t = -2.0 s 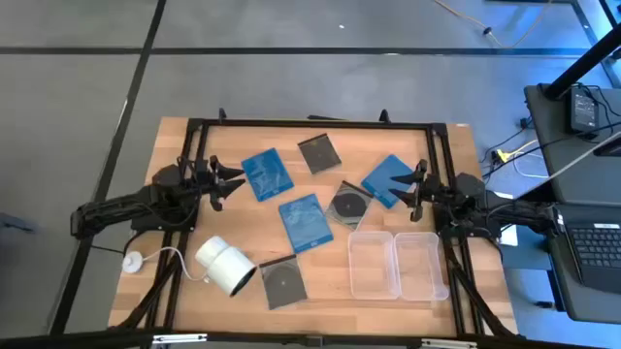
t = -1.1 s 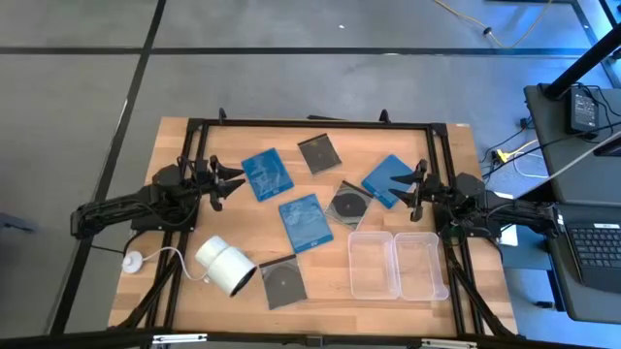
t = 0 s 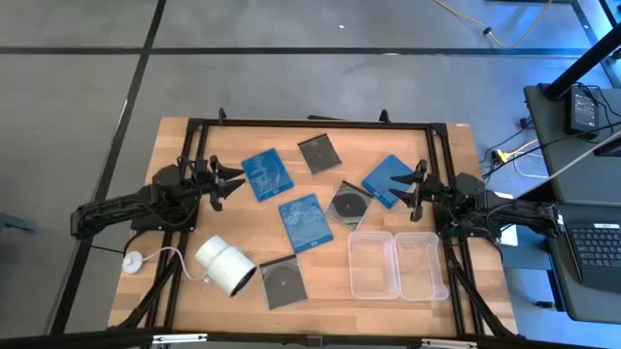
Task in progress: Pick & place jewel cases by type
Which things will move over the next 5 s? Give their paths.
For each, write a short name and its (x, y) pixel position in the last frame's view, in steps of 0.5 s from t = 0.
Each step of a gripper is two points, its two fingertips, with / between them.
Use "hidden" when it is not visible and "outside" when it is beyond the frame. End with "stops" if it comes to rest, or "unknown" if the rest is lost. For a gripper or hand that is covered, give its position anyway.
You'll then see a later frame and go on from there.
robot's left gripper: (245, 172)/(246, 180) (245, 172)/(246, 181) (245, 172)/(246, 180) (245, 172)/(246, 180) (245, 172)/(246, 180) (245, 171)/(246, 180) (241, 165)/(242, 174) (239, 162)/(240, 172) (239, 162)/(240, 171) (239, 160)/(241, 168) (244, 159)/(248, 165)
robot's right gripper: (388, 189)/(390, 178) (388, 189)/(390, 178) (388, 189)/(390, 178) (388, 189)/(390, 178) (388, 189)/(390, 178) (388, 189)/(390, 178) (388, 189)/(390, 178) (389, 183)/(392, 172) (389, 182)/(392, 171) (390, 181)/(392, 171) (392, 173)/(397, 163)

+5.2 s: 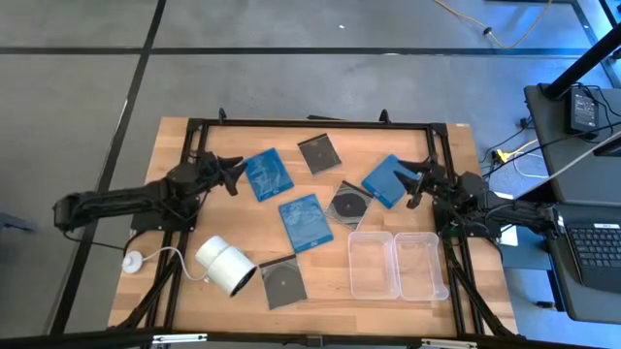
robot's left gripper: (244, 157)/(249, 163) (253, 163)/(258, 168) (248, 177)/(254, 183) (244, 181)/(250, 186) (241, 186)/(247, 192) (242, 185)/(248, 191) (253, 176)/(259, 182) stops
robot's right gripper: (394, 170)/(398, 161) (400, 161)/(405, 152) (403, 158)/(408, 148) (368, 150)/(373, 140) (316, 149)/(319, 138) (289, 165)/(292, 157) (286, 168)/(290, 162) (287, 150)/(292, 143) (294, 171)/(296, 162) (295, 177)/(296, 169) (300, 178)/(300, 169)

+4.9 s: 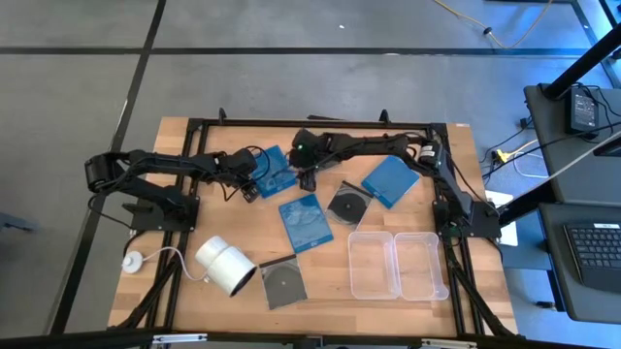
blue disc case: (272, 172) (272, 172) (273, 173) (274, 173) (275, 171) (281, 174) (286, 180) stops
robot's left gripper: (250, 178)/(255, 185) (251, 177)/(256, 184) (253, 176)/(254, 185) (254, 170)/(253, 179) (257, 170)/(254, 179) (264, 180)/(262, 189) (270, 180)/(267, 189) (262, 184)/(260, 193) stops
robot's right gripper: (298, 177)/(298, 168) (298, 187)/(297, 177) (297, 189)/(295, 180) (296, 189)/(295, 179) (295, 184)/(294, 174) (292, 182)/(292, 172) (298, 187)/(298, 178) (297, 189)/(297, 180) (296, 194)/(296, 185) (288, 187)/(288, 178) (285, 169)/(288, 162)

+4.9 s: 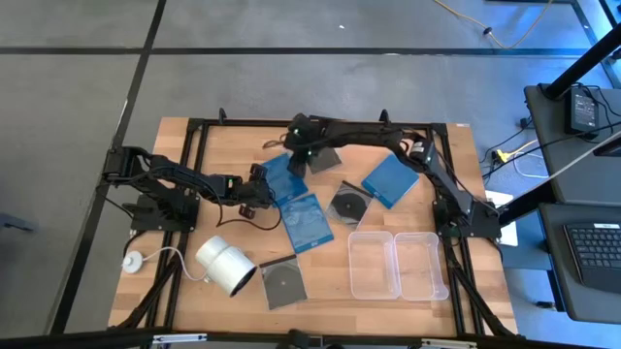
robot's right gripper: (287, 169)/(289, 162) (295, 164)/(299, 156) (293, 171)/(297, 164) (296, 175)/(300, 167) (298, 186)/(303, 179) (295, 194)/(300, 188) (292, 193)/(297, 187) (289, 195)/(293, 188) (288, 195)/(291, 187) (282, 194)/(284, 186) (279, 193)/(281, 184)

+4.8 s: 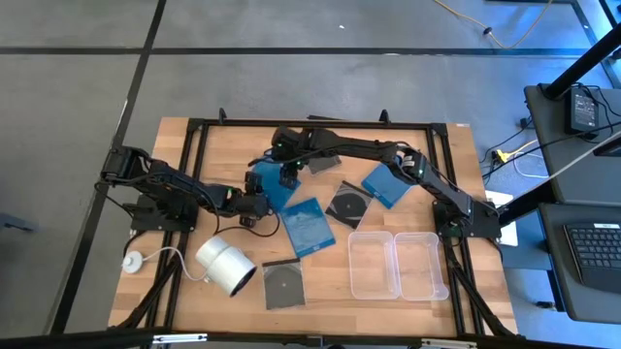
blue disc case: (275, 185) (274, 185) (274, 185) (272, 189) (281, 210) (289, 221) stops
blue disc case: (308, 227) (308, 227) (308, 227) (308, 227) (323, 225) (334, 224) stops
blue disc case: (390, 181) (390, 181) (390, 181) (390, 181) (394, 172) (396, 166) stops
black CD jewel case: (349, 205) (349, 205) (349, 205) (349, 205) (359, 202) (366, 201) stops
robot's left gripper: (265, 189)/(264, 198) (265, 189)/(264, 198) (265, 189)/(264, 198) (265, 189)/(264, 198) (267, 191)/(266, 200) (267, 192)/(266, 201) (266, 191)/(265, 201) (269, 192)/(268, 201) (279, 191)/(278, 200) (288, 188)/(287, 197) (290, 187)/(289, 196)
robot's right gripper: (277, 192)/(279, 183) (280, 193)/(282, 184) (278, 193)/(280, 184) (276, 196)/(277, 188) (272, 234)/(269, 225) (272, 231)/(269, 222) (290, 215)/(288, 206) (293, 199)/(292, 189) (294, 208)/(293, 199) stops

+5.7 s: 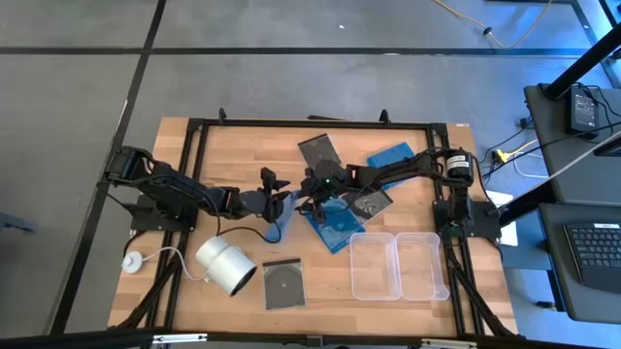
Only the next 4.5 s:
robot's left gripper: (291, 183)/(290, 191) (291, 186)/(291, 196) (291, 186)/(292, 197) (292, 191)/(294, 201) (292, 190)/(294, 200) (290, 187)/(293, 197) (287, 180)/(291, 190) (284, 181)/(288, 191) (284, 193)/(285, 203) (274, 210)/(271, 220)
robot's right gripper: (294, 209)/(293, 199) (294, 210)/(293, 200) (294, 209)/(294, 200) (295, 211)/(296, 203) (293, 207)/(295, 200) (293, 194)/(296, 187) (295, 191)/(298, 185) (298, 193)/(301, 187) (301, 196)/(304, 190) (299, 200)/(301, 194)

